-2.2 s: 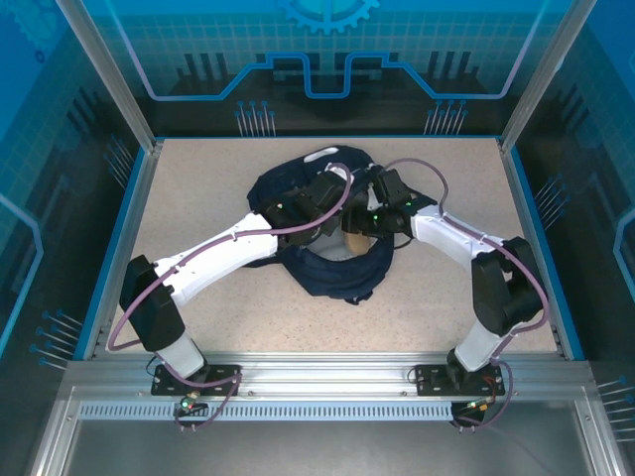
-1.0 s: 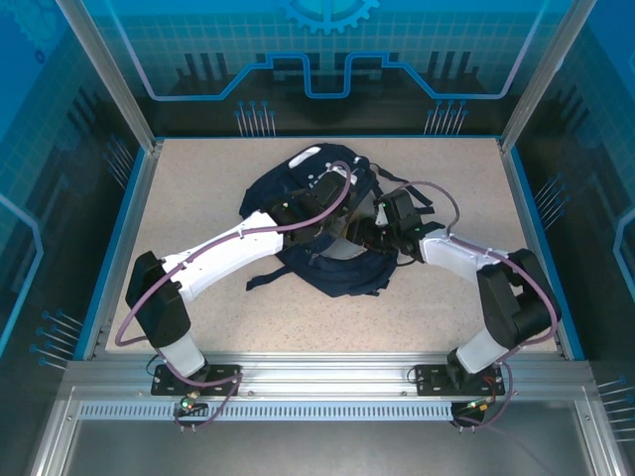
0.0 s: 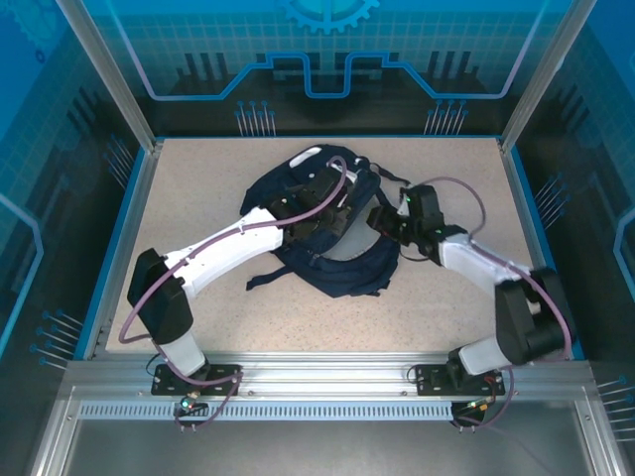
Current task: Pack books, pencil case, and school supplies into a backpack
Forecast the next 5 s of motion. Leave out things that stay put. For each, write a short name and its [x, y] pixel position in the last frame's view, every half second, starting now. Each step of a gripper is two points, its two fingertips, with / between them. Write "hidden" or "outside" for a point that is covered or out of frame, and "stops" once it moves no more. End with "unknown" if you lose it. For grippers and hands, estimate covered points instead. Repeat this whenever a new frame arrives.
left gripper: [344, 227]/[338, 231] [354, 209]/[350, 228] [316, 220]/[313, 245] [300, 245]/[291, 266] [298, 247]/[291, 266] [302, 243]/[293, 261] [306, 239]/[295, 257] [304, 236]/[296, 251] [302, 234]/[296, 246] stops
right gripper: [374, 207]/[367, 224] [368, 230]/[364, 250] [354, 242]/[350, 264] [345, 242]/[343, 264] [342, 242]/[341, 264] [333, 245]/[331, 267] [324, 248]/[322, 271] [313, 249]/[311, 271] [308, 249]/[307, 269] [311, 248]/[310, 267] [303, 249]/[303, 268]

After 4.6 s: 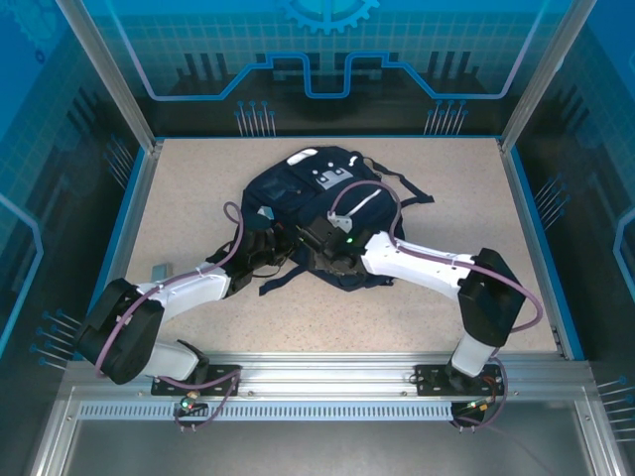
left gripper: [301, 233]/[296, 244] [301, 233]/[296, 244] [302, 233]/[297, 244] [305, 234]/[299, 244] [305, 234]/[299, 244] [305, 235]/[299, 245] [305, 235]/[299, 245] [305, 235]/[299, 245] [297, 233]/[292, 243] [289, 231]/[283, 241] [280, 229]/[275, 238]
right gripper: [311, 249]/[311, 268] [301, 249]/[302, 268] [307, 247]/[309, 262] [323, 254]/[325, 267] [323, 255]/[325, 267] [323, 255]/[325, 266] [322, 257]/[324, 268] [321, 258]/[323, 269] [329, 258]/[331, 269] [340, 257]/[343, 269] [350, 256]/[354, 269]

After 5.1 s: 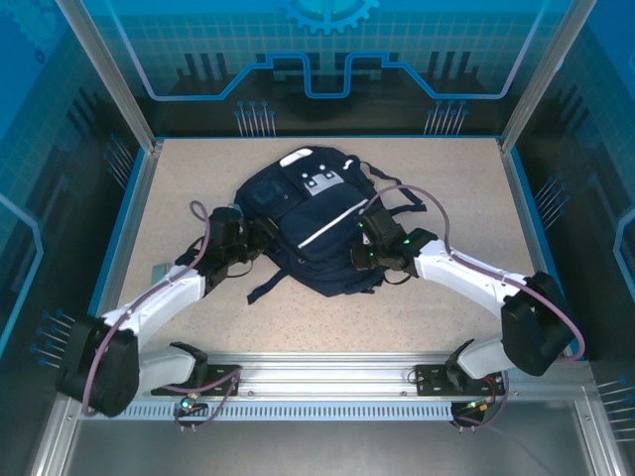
navy blue backpack: [314, 219] [294, 221] [287, 222] [287, 222] [286, 225] [284, 228] [283, 231] [282, 233] [282, 236] stops
left gripper: [278, 228]/[273, 238] [266, 242]/[254, 267] [266, 248]/[255, 273] [265, 250]/[257, 268] [261, 251]/[255, 266] [259, 252]/[253, 264] [257, 254]/[252, 265] [257, 256]/[251, 267] [255, 260]/[250, 270] [254, 263]/[252, 274] [259, 247]/[266, 262]
right gripper: [352, 256]/[356, 269] [299, 259]/[309, 274] [278, 259]/[291, 276] [308, 258]/[317, 272] [324, 259]/[330, 272] [317, 260]/[324, 275] [320, 260]/[327, 274] [329, 258]/[337, 272] [336, 250]/[343, 263] [336, 229]/[342, 242] [333, 223]/[339, 241]

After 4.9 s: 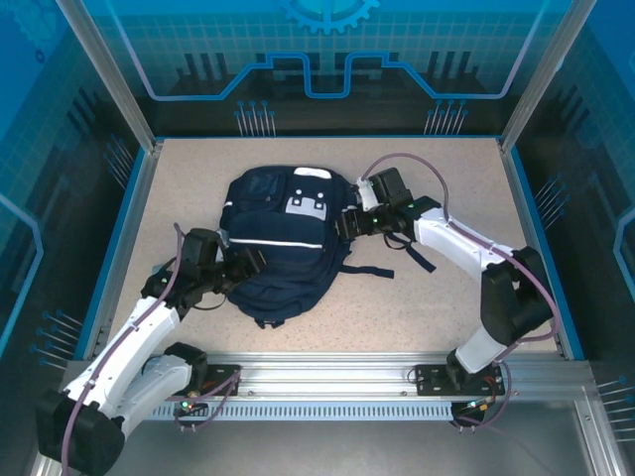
left gripper: [259, 250]/[266, 266] [258, 234]/[265, 249] [257, 217]/[265, 233] [277, 203]/[285, 221] [283, 203]/[290, 221] [294, 206]/[297, 220] [299, 210]/[299, 222] [300, 217]/[299, 225] [298, 220]/[296, 228] [296, 200]/[297, 215] [312, 221]/[306, 240]
right gripper: [336, 222]/[342, 240] [320, 228]/[326, 245] [303, 234]/[311, 251] [302, 246]/[309, 262] [306, 259]/[313, 275] [311, 262]/[319, 277] [313, 262]/[320, 277] [316, 263]/[327, 278] [311, 278]/[327, 296] [323, 265]/[331, 283] [327, 251]/[333, 270]

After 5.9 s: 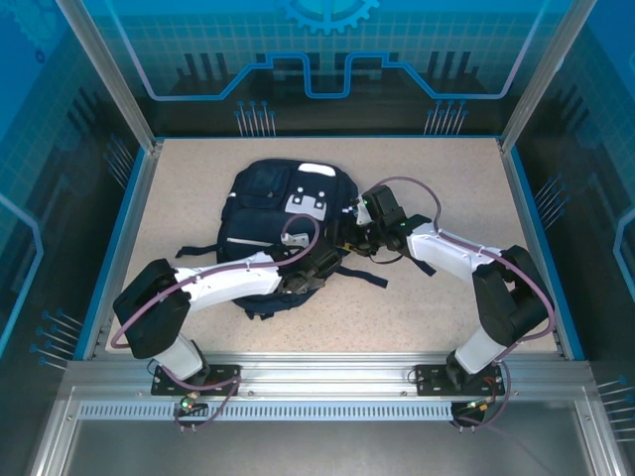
navy blue backpack: [283, 233] [282, 232] [280, 232] [277, 229] [273, 226] [285, 231] [289, 233] [297, 230] [307, 228] [315, 227] [319, 224]
left gripper: [340, 258]/[322, 284] [335, 261]/[319, 284] [330, 264]/[316, 283] [323, 264]/[310, 283] [299, 261]/[289, 282] [320, 256]/[313, 280] [327, 259]/[323, 280] [310, 260]/[305, 280] [317, 259]/[313, 281] [338, 256]/[334, 280] [329, 252]/[325, 274]
right gripper: [333, 227]/[336, 247] [330, 234]/[334, 252] [326, 238]/[330, 256] [325, 236]/[328, 254] [325, 233]/[326, 248] [328, 230]/[331, 249] [332, 235]/[329, 252] [355, 224]/[351, 236] [358, 226]/[363, 240] [348, 237]/[364, 253] [353, 233]/[358, 246]

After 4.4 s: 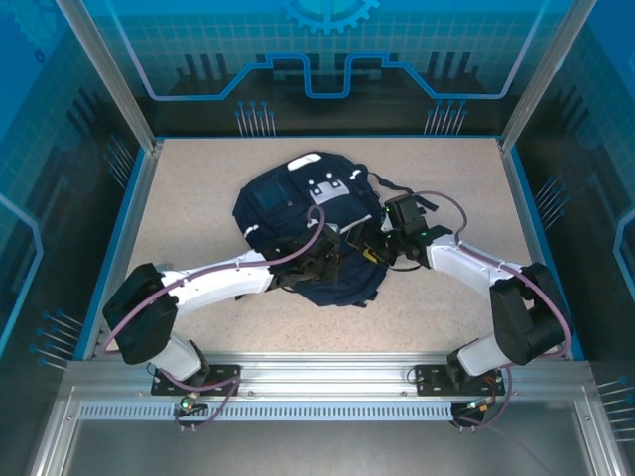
navy blue backpack: [315, 227] [318, 224] [321, 221] [324, 220] [327, 219] [326, 218] [324, 217] stops
slim light blue stationery case: [161, 292] [161, 292] [161, 292] [161, 292] [161, 292] [161, 292] [161, 292] [162, 292] [175, 286] [221, 276] [266, 282]
left gripper: [339, 257]/[335, 282] [330, 253]/[327, 275] [321, 249]/[319, 269] [305, 251]/[302, 271] [299, 243]/[297, 255] [246, 227]/[253, 244] [200, 238]/[193, 259] [184, 256]/[155, 289] [191, 262]/[161, 293] [235, 265]/[208, 280] [282, 278]/[249, 284]
right gripper: [347, 238]/[365, 255] [352, 234]/[359, 247] [356, 230]/[353, 240] [360, 229]/[357, 239] [361, 228]/[358, 238] [358, 229]/[354, 239] [355, 228]/[351, 239] [353, 228]/[349, 239] [352, 228]/[348, 239] [350, 227]/[346, 239] [352, 221]/[347, 237]

